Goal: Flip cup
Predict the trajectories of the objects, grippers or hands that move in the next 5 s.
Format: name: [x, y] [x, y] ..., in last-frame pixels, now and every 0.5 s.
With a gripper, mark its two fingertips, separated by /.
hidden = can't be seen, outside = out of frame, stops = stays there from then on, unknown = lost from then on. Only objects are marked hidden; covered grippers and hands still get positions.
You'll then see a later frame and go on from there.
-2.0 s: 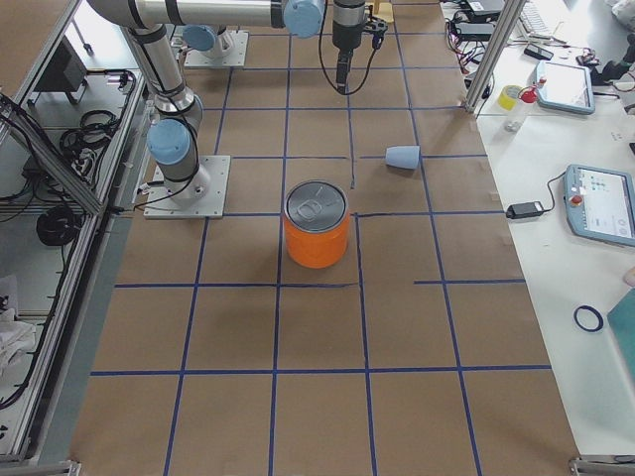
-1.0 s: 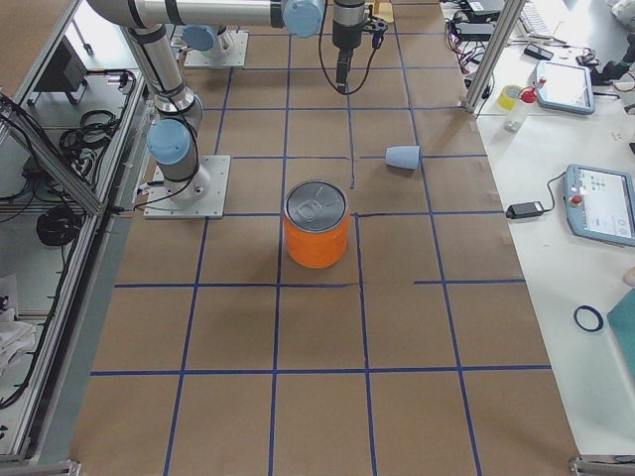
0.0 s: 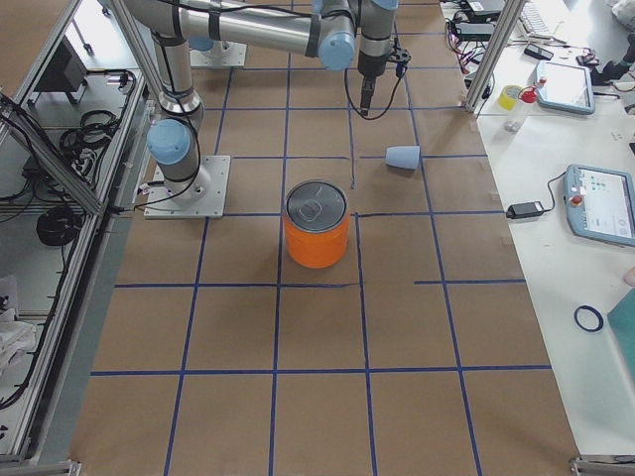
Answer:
light blue cup: [403, 157] [404, 157] [406, 158] [407, 159] [405, 158] [403, 156] [401, 153] [391, 137] [377, 115] [363, 94] [360, 92]
robot's right gripper: [369, 98]/[365, 117] [390, 134]/[388, 153] [395, 151]/[394, 169] [400, 149]/[398, 169] [403, 150]/[404, 169] [409, 155]/[412, 173] [409, 160]/[410, 165] [397, 131]/[401, 136] [374, 110]/[380, 114] [360, 98]/[367, 99] [359, 92]/[365, 93]

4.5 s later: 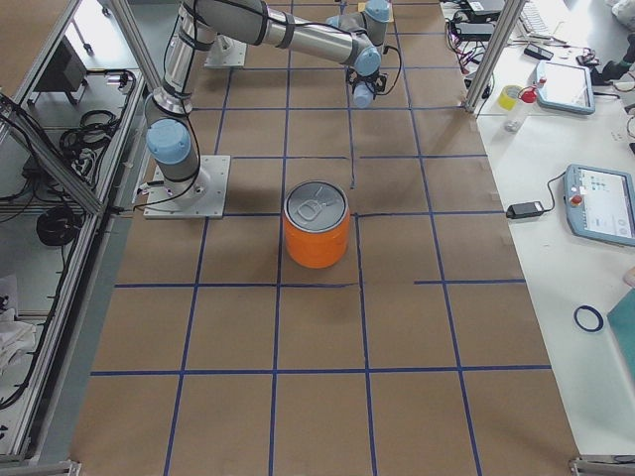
robot's left gripper: outside/[339, 4] outside/[339, 4] outside/[339, 4] outside/[339, 3] outside/[339, 4] outside/[344, 12] [351, 18]/[355, 29] [361, 42]/[367, 47] [363, 50]/[369, 54] [366, 63]/[373, 64] [364, 72]/[372, 70]
robot's right gripper: [360, 98]/[367, 99] [359, 92]/[365, 93] [351, 91]/[362, 93] [345, 88]/[367, 93] [358, 67]/[377, 77] [366, 59]/[378, 72] [359, 62]/[368, 78] [350, 66]/[357, 84] [334, 63]/[337, 81] stops

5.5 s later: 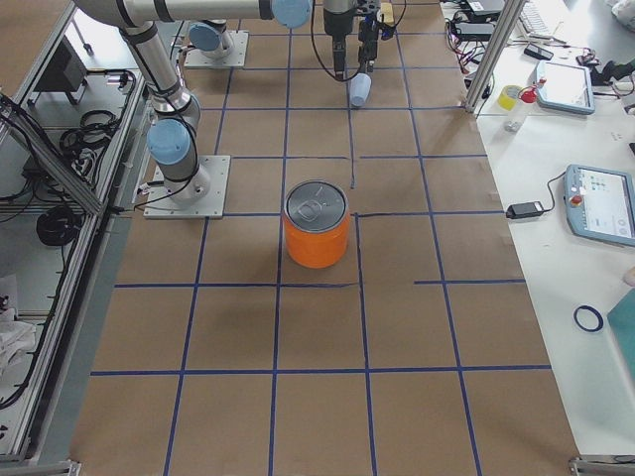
light blue cup: [360, 89] [360, 89] [360, 88] [363, 77] [370, 58] [376, 41] stops
robot's left gripper: [363, 75]/[370, 73] [361, 82]/[366, 80] [363, 83]/[365, 82] [366, 76]/[367, 76] [372, 57]/[372, 58] [380, 41]/[381, 42] [388, 35]/[388, 37] [385, 41]/[385, 42] [383, 43]/[384, 44] [383, 36]/[386, 45] [381, 13]/[386, 27]

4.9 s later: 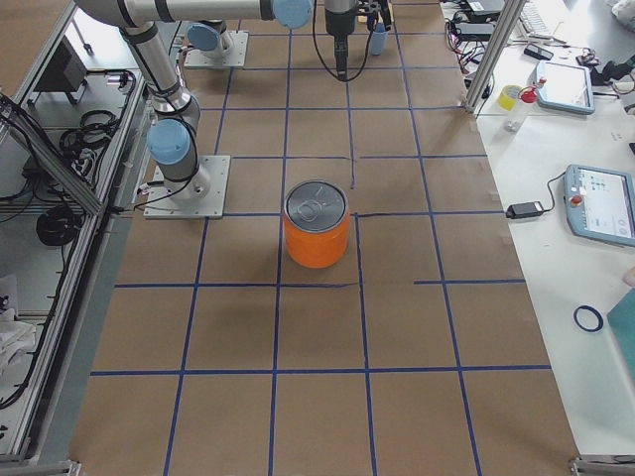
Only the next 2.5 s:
robot's left gripper: [383, 16]/[388, 31] outside/[365, 12] outside/[338, 8] outside/[331, 10] outside/[338, 7] outside/[340, 6]

